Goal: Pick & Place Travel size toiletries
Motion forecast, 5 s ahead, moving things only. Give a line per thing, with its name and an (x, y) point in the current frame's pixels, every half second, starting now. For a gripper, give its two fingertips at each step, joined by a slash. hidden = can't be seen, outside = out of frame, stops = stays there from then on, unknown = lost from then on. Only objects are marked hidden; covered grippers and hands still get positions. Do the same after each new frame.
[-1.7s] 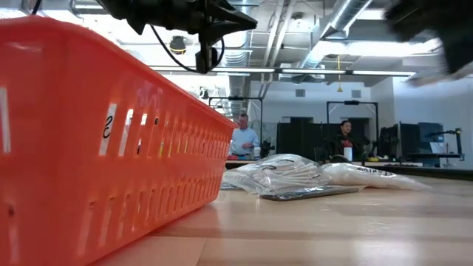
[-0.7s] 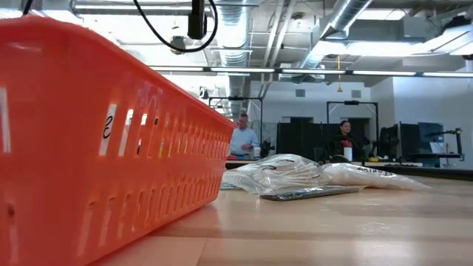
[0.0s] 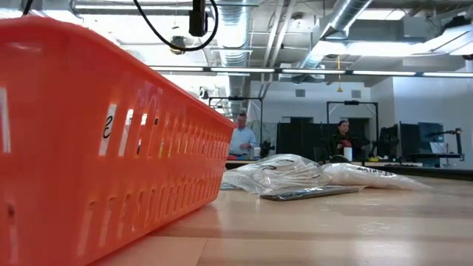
robot's left gripper: outside outside outside outside (259, 9)/(259, 8) (251, 24)/(251, 23) (244, 35)/(244, 34) (243, 40)/(243, 39) (243, 41)/(243, 40) (243, 43)/(243, 42) (242, 46)/(242, 45)
robot's right gripper: outside outside outside outside (397, 55)/(396, 61) (315, 52)/(317, 60) (323, 86)/(329, 94) (404, 92)/(402, 99) (417, 152)/(411, 152) (412, 159)/(395, 156) (416, 177)/(391, 169)

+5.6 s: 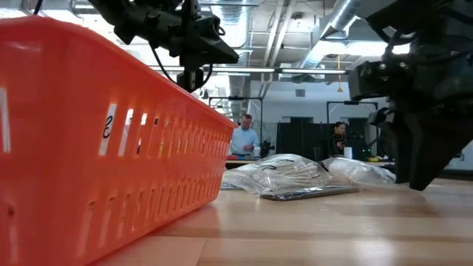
clear bag of white toiletries: (365, 174) (367, 161) (302, 79) (264, 72) (256, 71) (252, 67) (249, 67) (247, 65) (245, 52) (220, 3) (157, 1)
robot's left gripper: (236, 60)/(236, 59) (241, 52)/(241, 51) (252, 25)/(252, 24) (246, 45)/(250, 29) (240, 61)/(247, 38) (239, 55)/(244, 39) (242, 46)/(243, 44) (242, 44)/(242, 44) (240, 29)/(240, 29) outside outside
robot's right gripper: (416, 191)/(405, 189) (381, 150)/(381, 150) (311, 54)/(311, 54) (273, 56)/(273, 56) (240, 45)/(240, 45) (250, 50)/(250, 50) (247, 49)/(247, 49) (244, 35)/(252, 42) outside outside outside

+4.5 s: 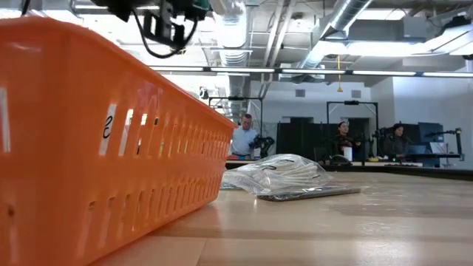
clear bag of white toiletries: (220, 3) (157, 1) (96, 16) (95, 20) (119, 37) (116, 59) (103, 82) (97, 99) (98, 105) (100, 111) (100, 111)
orange plastic basket: (111, 140) (111, 140) (111, 140) (111, 140) (111, 140) (108, 144) (105, 148) stops
robot's left gripper: outside outside outside outside outside (87, 54)/(87, 54) (109, 75)/(110, 74) (109, 77)/(112, 74) (118, 84)/(126, 76) (128, 76)/(136, 69) (139, 50)/(146, 44)

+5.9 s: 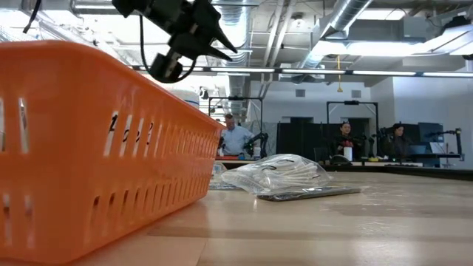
small clear toiletry packet: hidden hidden hidden hidden hidden hidden hidden hidden (181, 72) (204, 30) (222, 7)
robot's left gripper: (231, 58)/(234, 53) (228, 72)/(229, 70) (165, 116)/(165, 116) (133, 147)/(139, 146) (145, 154)/(153, 152) (141, 164)/(149, 165) (140, 171)/(143, 171) (155, 138)/(156, 138) (188, 75)/(189, 74) (211, 23)/(211, 21) outside
robot's right gripper: outside outside outside/(276, 11) outside/(279, 21) outside/(280, 24) outside/(280, 24) outside/(280, 24) outside/(280, 24) outside/(280, 23) outside/(279, 18) outside

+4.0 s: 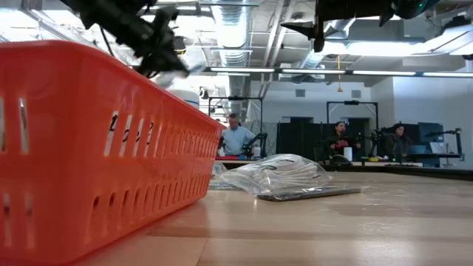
small clear toiletry packet: (181, 72) (204, 30) (222, 7) (225, 2) (225, 2) (225, 2) (231, 6) (234, 7) hidden hidden hidden
robot's left gripper: (188, 75)/(189, 74) (211, 23)/(211, 21) outside outside outside outside outside outside outside outside outside
robot's right gripper: outside/(280, 23) outside/(279, 18) outside outside/(229, 3) outside/(229, 5) outside outside/(228, 3) outside/(228, 1) (229, 2)/(230, 3) outside outside

